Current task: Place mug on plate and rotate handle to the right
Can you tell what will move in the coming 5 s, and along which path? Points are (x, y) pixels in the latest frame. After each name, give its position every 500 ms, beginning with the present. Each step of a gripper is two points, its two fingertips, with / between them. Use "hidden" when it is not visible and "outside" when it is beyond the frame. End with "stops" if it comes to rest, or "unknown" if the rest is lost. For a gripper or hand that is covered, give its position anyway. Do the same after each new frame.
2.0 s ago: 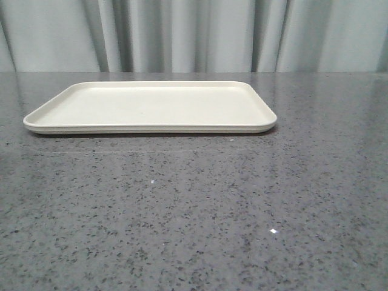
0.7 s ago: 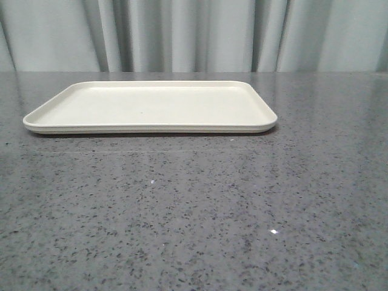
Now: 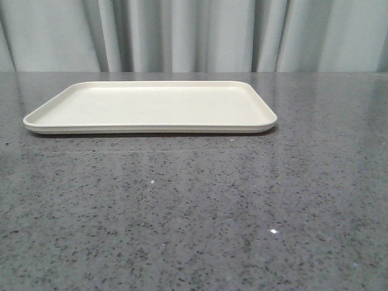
white smiley mug with black handle: hidden hidden hidden hidden hidden hidden hidden hidden (2, 34) (53, 37) (134, 54)

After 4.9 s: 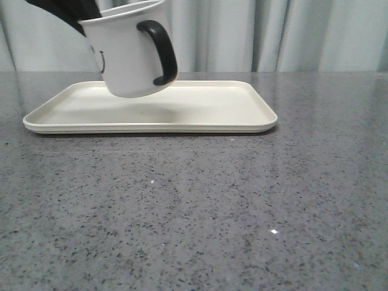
white smiley mug with black handle: (130, 49) (153, 75) (144, 75) (145, 82) stops
left gripper: (90, 39)/(100, 33) (118, 61)/(129, 58) (111, 59)/(122, 58) (111, 67)/(122, 65) (111, 67)/(122, 65) (105, 66)/(128, 63) (97, 47)/(130, 42) outside outside outside outside

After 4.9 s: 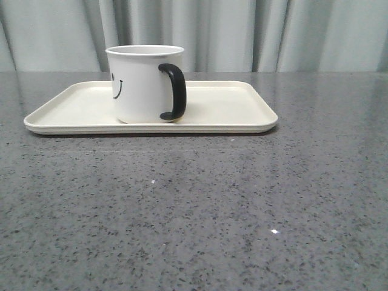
white smiley mug with black handle: (147, 84) (147, 84) (147, 84) (147, 84) (147, 84) (147, 84) (147, 84) (148, 77) (149, 44) (155, 42) (161, 40)
right gripper: outside outside outside outside (152, 36)/(210, 41) (146, 57)/(204, 62) (156, 68)/(192, 72) (164, 62)/(183, 64) (162, 23)/(175, 24) (160, 21)/(172, 22) (158, 20)/(169, 19)

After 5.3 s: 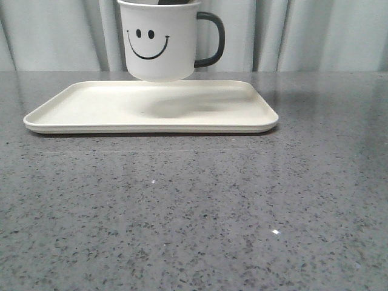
white smiley mug with black handle: (165, 39) (163, 51) (162, 62) (161, 71) (160, 80) (160, 80) (158, 81) (155, 82) stops
right gripper: (157, 19)/(168, 18) (154, 34)/(165, 32) (151, 46)/(163, 45) (150, 55)/(161, 54) (149, 64)/(160, 62) (149, 64)/(160, 62) (147, 64)/(162, 61) (147, 38)/(166, 36) (150, 0)/(168, 1) outside outside

